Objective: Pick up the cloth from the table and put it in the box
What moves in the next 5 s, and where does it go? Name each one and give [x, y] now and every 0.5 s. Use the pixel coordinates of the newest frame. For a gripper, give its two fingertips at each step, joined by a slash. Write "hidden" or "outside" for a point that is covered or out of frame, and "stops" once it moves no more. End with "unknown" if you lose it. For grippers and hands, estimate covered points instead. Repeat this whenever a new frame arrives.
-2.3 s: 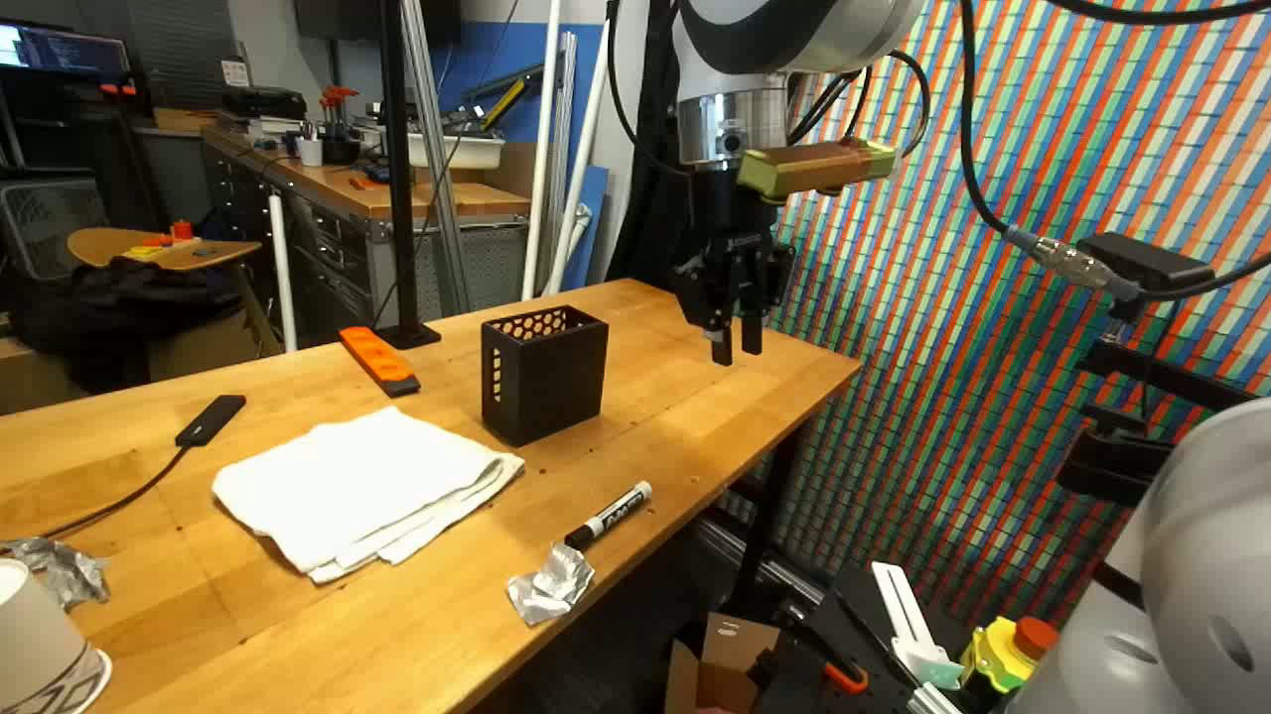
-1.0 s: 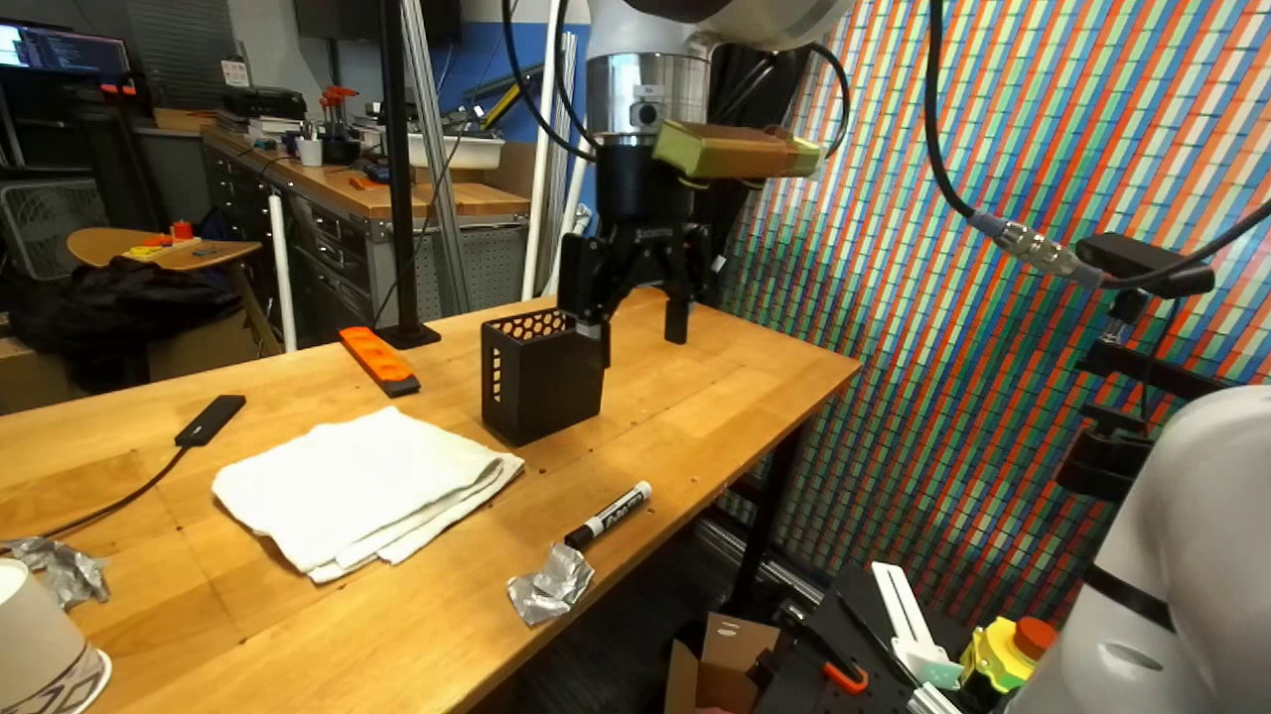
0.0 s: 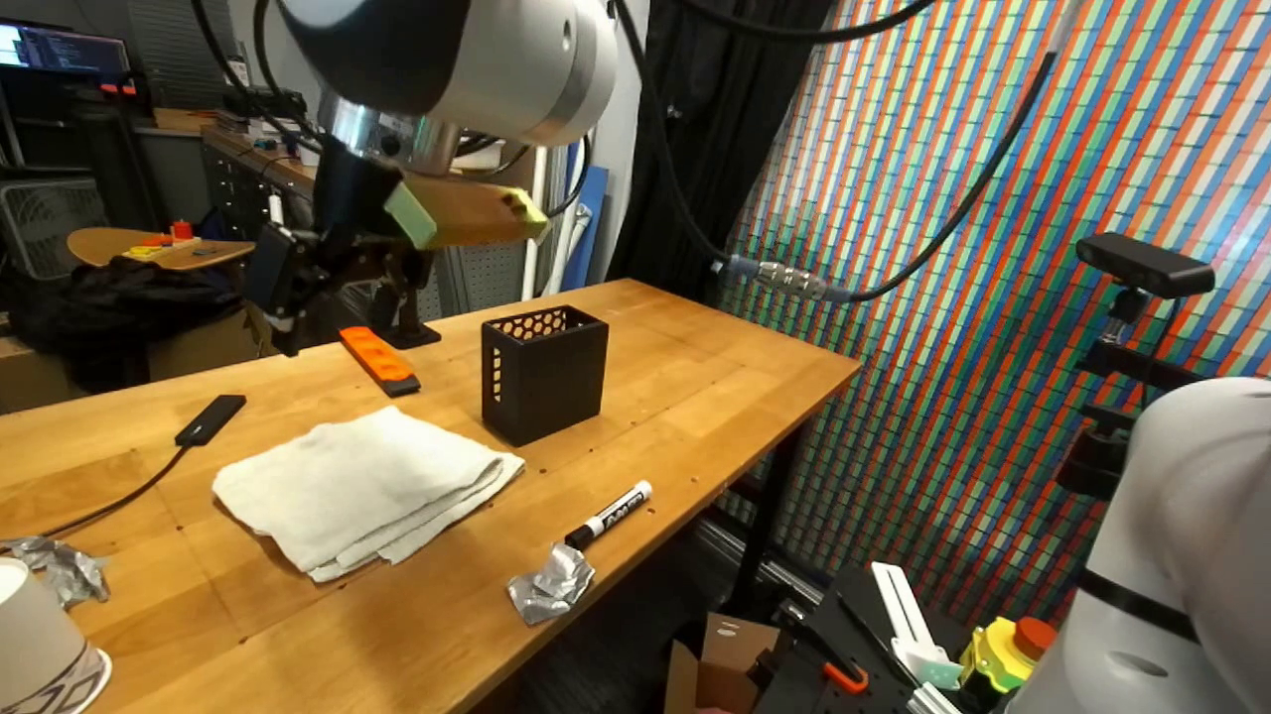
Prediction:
white cloth: [365, 490] [366, 490] [379, 496] [388, 474] [412, 425] [487, 313] [556, 282] [553, 322] [551, 341] stops
gripper: [376, 327]/[290, 350] [376, 414]/[315, 458] [396, 465]/[354, 511] [388, 473]/[371, 487] [397, 392]/[389, 395] [479, 274]/[471, 275] [548, 251]/[541, 252] [555, 319]/[548, 321] [548, 346]/[542, 348] [544, 372]/[538, 375] [552, 368]/[534, 374]

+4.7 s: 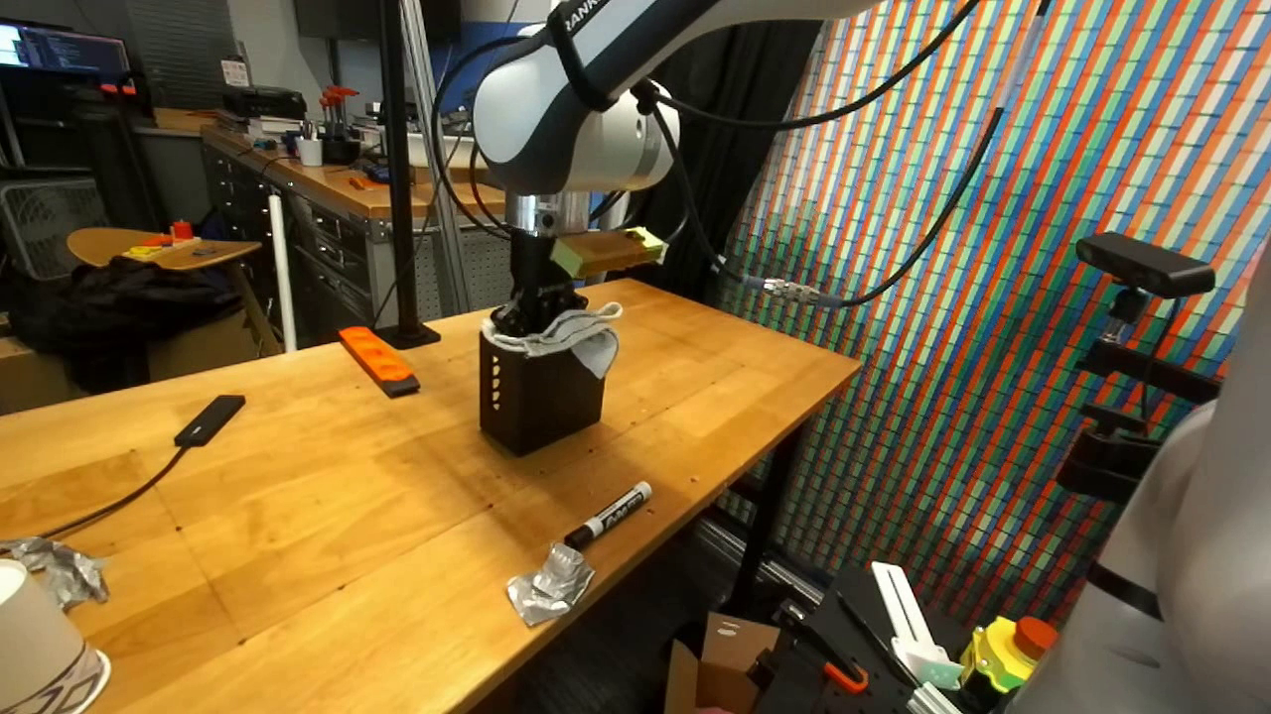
white cloth: [550, 343] [555, 336] [556, 333] [556, 334] [552, 341] [541, 353] [530, 365] [541, 371] stops
gripper: [543, 376]/[537, 378] [566, 334]/[533, 342] [579, 267]/[536, 273] [559, 274]/[549, 276] [520, 354]/[520, 354] [508, 389]/[508, 389] [511, 425]/[511, 425] [531, 405]/[531, 405] [544, 331]/[543, 331] [597, 318]/[597, 318] [591, 340]/[590, 340]

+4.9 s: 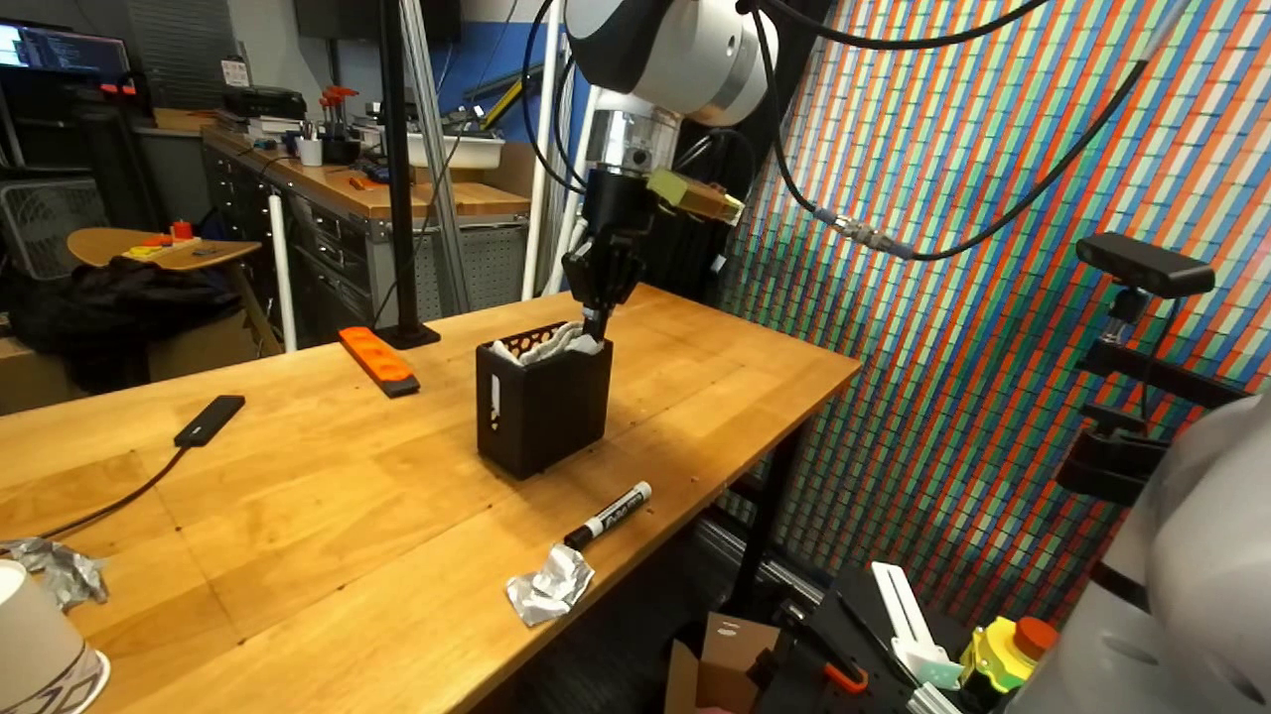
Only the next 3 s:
gripper: [594, 340]/[594, 340] [558, 343]/[558, 343] [538, 372]/[537, 372] [534, 414]/[533, 414] [535, 417]/[534, 417] [547, 369]/[546, 370] [569, 301]/[568, 301]

